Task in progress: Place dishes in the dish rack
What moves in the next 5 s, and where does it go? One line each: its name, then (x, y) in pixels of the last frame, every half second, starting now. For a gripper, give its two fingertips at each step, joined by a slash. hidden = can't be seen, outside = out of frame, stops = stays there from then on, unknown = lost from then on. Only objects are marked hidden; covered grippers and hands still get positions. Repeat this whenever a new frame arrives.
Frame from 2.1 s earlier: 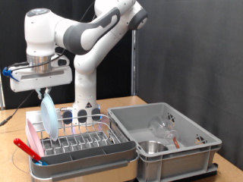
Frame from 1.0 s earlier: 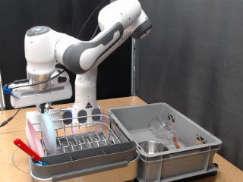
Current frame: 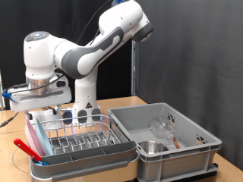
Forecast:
white robot gripper: (30, 119)/(55, 114) (27, 104)/(55, 98) (33, 98)/(60, 93) (58, 99)/(73, 88) (79, 101)/(79, 89) (97, 103)/(85, 91) (109, 103)/(89, 94) (134, 101)/(105, 101) (145, 97)/(115, 102) (158, 96)/(133, 104) (170, 94)/(149, 104)

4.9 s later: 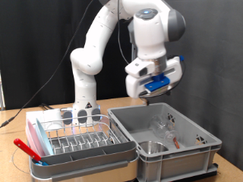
small steel pot: (152, 152) (152, 152) (152, 152) (152, 152) (152, 152) (152, 152) (152, 152) (152, 152) (151, 152) (153, 149) (160, 137)
white robot gripper: (168, 95)/(147, 105) (178, 93)/(158, 102) (179, 100)/(160, 109) (176, 114)/(156, 122) (173, 126)/(154, 134) (171, 134)/(152, 143) (169, 143)/(150, 152) (163, 146)/(154, 151) (160, 148)/(157, 149) (163, 142)/(160, 143) (169, 125)/(166, 127)

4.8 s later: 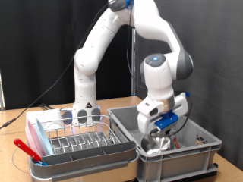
small steel pot: (157, 145) (164, 126) (153, 113) (143, 99) (115, 90) (103, 88) (90, 93) (88, 101) (87, 108) (85, 113) (87, 120)
white robot gripper: (166, 134)/(163, 135) (172, 113)/(169, 115) (162, 101)/(159, 103) (152, 89)/(149, 91) (124, 82)/(122, 83) (112, 81)/(109, 83) (99, 88)/(97, 90) (97, 98)/(94, 100) (96, 105)/(93, 107) (94, 111)/(91, 113) (96, 117)/(93, 120)

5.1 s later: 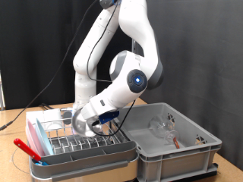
white robot gripper: (96, 119)/(93, 121) (105, 114)/(88, 125) (107, 103)/(91, 115) (103, 94)/(91, 105) (94, 86)/(85, 96) (85, 78)/(80, 87) (82, 80)/(84, 89) (75, 84)/(82, 93) (74, 89)/(84, 96) (75, 99)/(85, 106) (76, 108)/(86, 116)

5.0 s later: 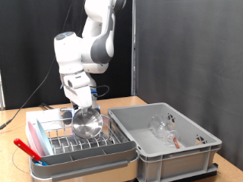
small steel pot: (87, 123) (88, 124) (88, 128) (91, 129) (92, 133) (93, 137) stops
white robot gripper: (76, 108)/(86, 116) (80, 109)/(90, 116) (81, 113)/(90, 119) (79, 123)/(84, 133) (80, 118)/(86, 128) (80, 114)/(88, 123) (89, 110)/(101, 117) (104, 106)/(123, 111) (119, 104)/(144, 105) (135, 105)/(162, 101) (151, 105)/(178, 103)

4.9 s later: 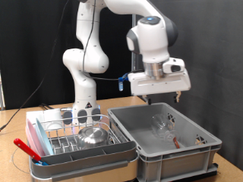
white robot gripper: (149, 104)/(176, 102) (157, 107)/(184, 105) (152, 112)/(179, 111) (152, 122)/(177, 122) (154, 131)/(178, 131) (153, 138)/(178, 138) (157, 144)/(181, 144) (161, 147)/(185, 148) (161, 149)/(185, 150) stops

